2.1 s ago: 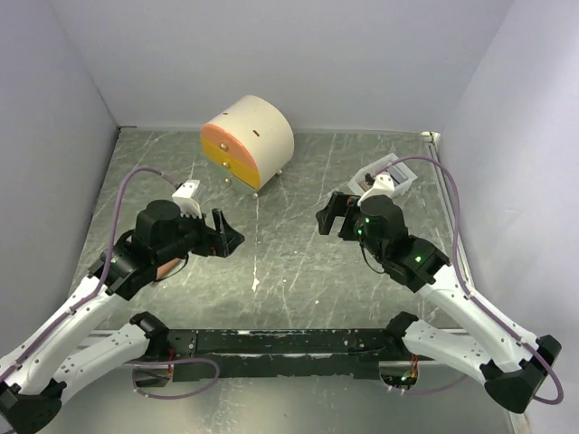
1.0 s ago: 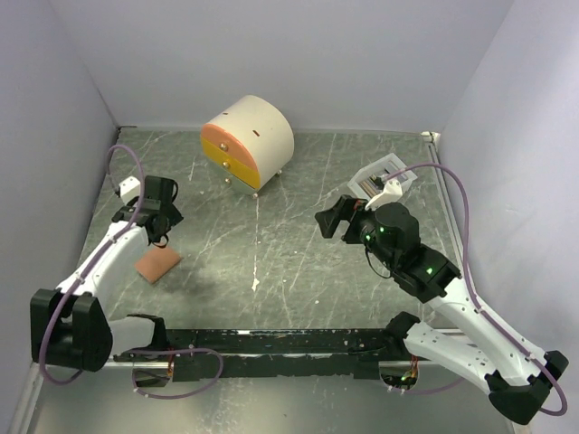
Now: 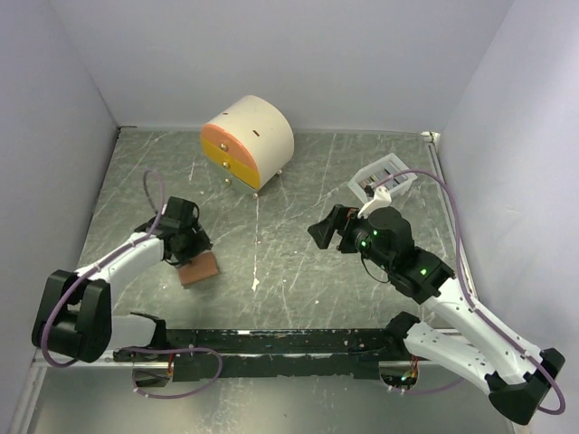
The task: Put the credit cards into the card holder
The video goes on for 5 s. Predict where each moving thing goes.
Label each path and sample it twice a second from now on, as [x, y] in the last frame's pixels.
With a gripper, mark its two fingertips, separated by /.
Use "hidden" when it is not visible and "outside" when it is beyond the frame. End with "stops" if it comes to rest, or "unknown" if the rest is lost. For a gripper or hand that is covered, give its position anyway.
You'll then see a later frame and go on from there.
brown leather card holder: [198, 269] [216, 275] [219, 276] [220, 276] [226, 272] [234, 261] [248, 254] [259, 252] stops
robot's left gripper: [191, 260]/[210, 248] [216, 251]/[237, 247] [203, 273]/[218, 264] [199, 286]/[211, 272] [211, 279]/[216, 273] [219, 260]/[219, 260] [238, 246]/[238, 246] [247, 246]/[247, 246] [249, 246]/[249, 246] [249, 244]/[249, 244] [250, 251]/[250, 250]
robot's right gripper: [310, 227]/[338, 229] [308, 230]/[335, 231] [306, 230]/[333, 230] [306, 230]/[333, 231] [304, 232]/[331, 233] [293, 239]/[312, 236] [269, 248]/[282, 231] [272, 272]/[276, 245] [273, 274]/[274, 250] [273, 277]/[274, 252] [273, 261]/[273, 259]

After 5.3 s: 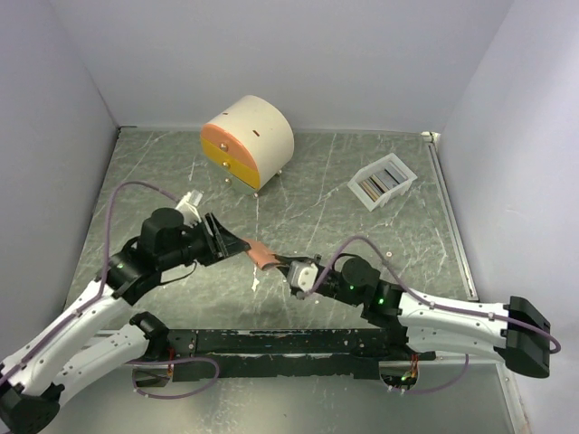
brown leather card holder: [261, 254] [261, 258] [261, 266] [261, 274] [259, 268] [257, 260] [255, 255] [254, 257] [257, 268] stops
robot's left gripper: [239, 249]/[248, 244] [247, 249]/[253, 261] [251, 254]/[253, 276] [256, 269]/[256, 269] [248, 253]/[248, 253] [250, 250]/[250, 250] [250, 252]/[250, 252] [248, 251]/[248, 251] [235, 267]/[248, 264] [230, 258]/[246, 256] [226, 269]/[241, 267]
robot's right gripper: [274, 260]/[274, 257] [270, 275]/[271, 273] [279, 267]/[279, 265] [274, 270]/[275, 263] [280, 234]/[289, 229] [257, 250]/[268, 247] [259, 252]/[263, 251] [266, 251]/[267, 251] [277, 270]/[278, 270] [263, 264]/[264, 264] [277, 263]/[278, 263]

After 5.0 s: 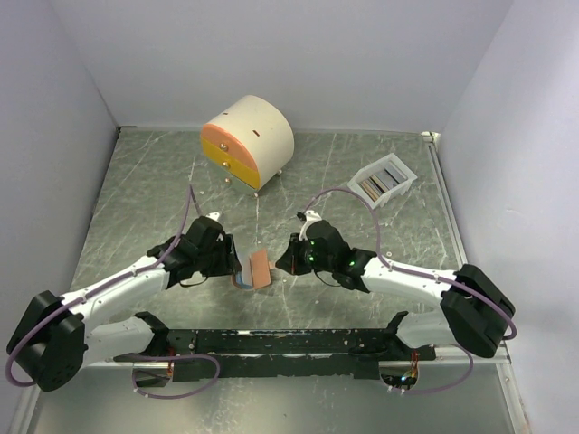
brown leather card holder: [253, 270] [256, 272] [258, 274] [258, 276] [259, 278] [260, 280] [262, 281] [265, 284] stops
robot's left gripper: [226, 269]/[241, 267] [235, 271]/[241, 270] [244, 272]/[244, 272] [242, 272]/[242, 272] [246, 272]/[247, 272] [247, 273]/[247, 273] [245, 274]/[245, 274] [252, 279]/[252, 279] [254, 280]/[256, 280] [255, 281]/[255, 281] [249, 277]/[249, 277]
robot's right gripper: [278, 264]/[279, 263] [286, 269]/[287, 269] [284, 269]/[294, 268] [264, 263]/[269, 262] [269, 276]/[271, 275] [268, 274]/[274, 273] [256, 267]/[262, 267] [263, 277]/[266, 277] [262, 277]/[265, 277] [262, 277]/[266, 277] [261, 275]/[270, 274]

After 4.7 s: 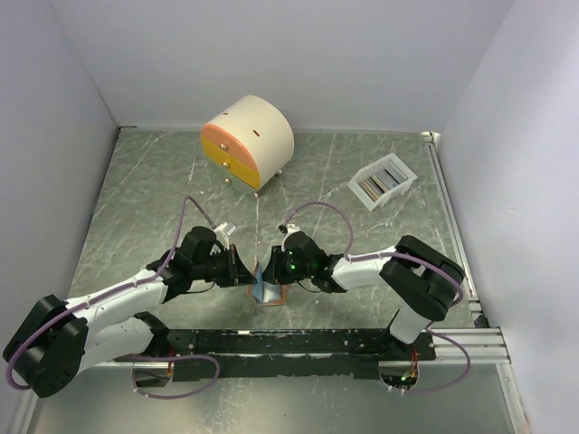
brown leather card holder: [267, 286] [264, 285] [262, 283] [259, 282] [258, 283] [254, 283] [246, 282] stops
white card tray: [383, 181] [383, 181] [383, 181] [383, 181] [383, 181] [383, 181] [383, 181] [383, 181] [383, 181] [381, 184] [375, 194]
robot's left gripper: [255, 281]/[255, 281] [245, 277]/[245, 277] [238, 277]/[238, 277] [231, 270]/[237, 269] [255, 261]/[256, 261] [253, 281]/[254, 280] [255, 281]/[256, 281] [257, 280]/[258, 280] stops
robot's right gripper: [262, 278]/[266, 277] [258, 275]/[269, 273] [268, 278]/[273, 278] [269, 278]/[274, 277] [265, 277]/[270, 277] [269, 268]/[276, 267] [316, 188]/[329, 186] [369, 177]/[384, 179] [385, 180]/[401, 188] [383, 192]/[395, 199] [381, 207]/[385, 211]

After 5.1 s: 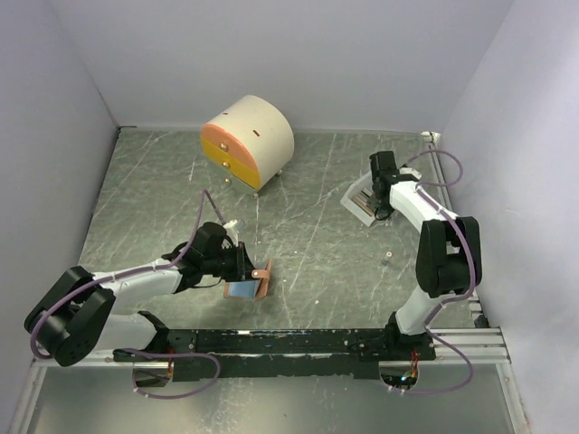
white card tray: [374, 196] [360, 205] [354, 209] stops
robot's left gripper: [259, 277]/[260, 277] [259, 280]/[261, 279] [260, 281]/[262, 281] [263, 282]/[264, 282] [263, 282]/[264, 282] [264, 283]/[265, 283] stops
robot's right gripper: [376, 212]/[380, 216] [348, 230]/[354, 235] [337, 201]/[361, 204] [345, 201]/[365, 190] [343, 219]/[363, 201] [348, 214]/[366, 196] [354, 204]/[368, 191] [357, 201]/[369, 191] stops

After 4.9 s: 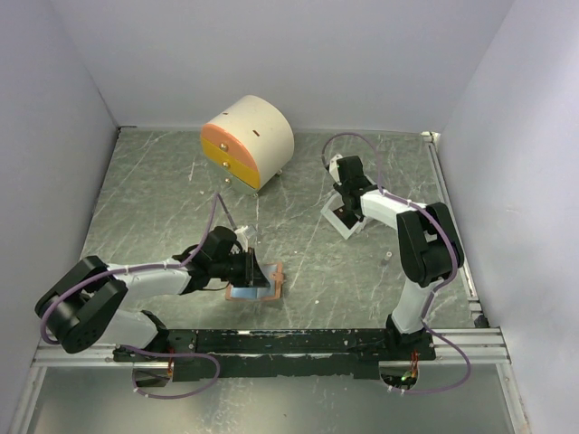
white card tray: [354, 210] [355, 207] [356, 204] [358, 202] [360, 200] [363, 199] stops
orange credit card: hidden hidden hidden hidden hidden hidden hidden hidden [311, 226] [279, 262] [265, 274]
robot's left gripper: [267, 285]/[269, 285] [268, 286]/[270, 286] [268, 287]/[270, 287] [269, 287]/[270, 287] [269, 289]/[271, 289] [272, 287]/[273, 287] [276, 284]/[277, 284] [276, 277]/[278, 277] [271, 274]/[272, 274] [263, 272]/[264, 271] [244, 266]/[244, 266]
robot's right gripper: [361, 197]/[370, 191] [362, 196]/[367, 192] [363, 196]/[367, 192] [367, 195]/[372, 191] [370, 192]/[373, 190] [370, 188]/[371, 188] [371, 185]/[372, 185] [352, 175]/[354, 175] [312, 225]/[313, 225] [281, 255]/[282, 255] [265, 268]/[266, 268]

